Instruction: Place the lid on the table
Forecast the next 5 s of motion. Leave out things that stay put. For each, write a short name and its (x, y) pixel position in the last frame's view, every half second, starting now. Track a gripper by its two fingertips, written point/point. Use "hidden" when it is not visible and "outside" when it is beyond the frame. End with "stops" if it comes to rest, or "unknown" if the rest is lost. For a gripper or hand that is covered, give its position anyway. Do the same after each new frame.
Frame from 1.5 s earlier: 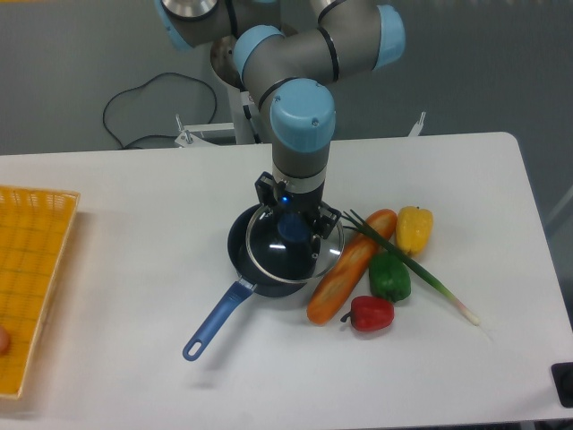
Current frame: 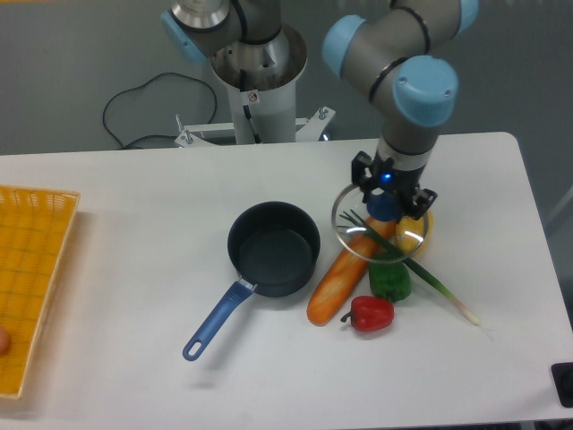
glass lid with blue knob: (381, 222) (415, 209) (449, 200) (478, 199) (480, 202) (483, 205) (482, 209) (478, 214) (477, 216) stops
gripper: (394, 216)/(373, 203) (429, 206)/(408, 192) (464, 198)/(444, 184) (494, 198)/(474, 183) (507, 195)/(488, 181) (502, 202)/(484, 188) (496, 208)/(478, 193) (492, 213)/(474, 198) stops

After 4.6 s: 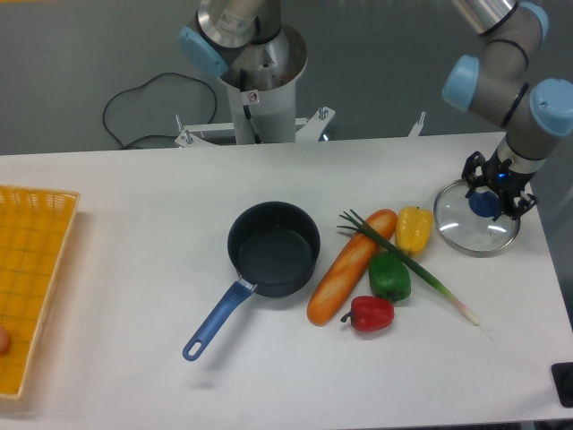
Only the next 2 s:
gripper: (491, 214)/(473, 199) (491, 217)/(473, 202) (489, 219)/(471, 203) (496, 222)/(466, 197) (505, 220)/(470, 190)

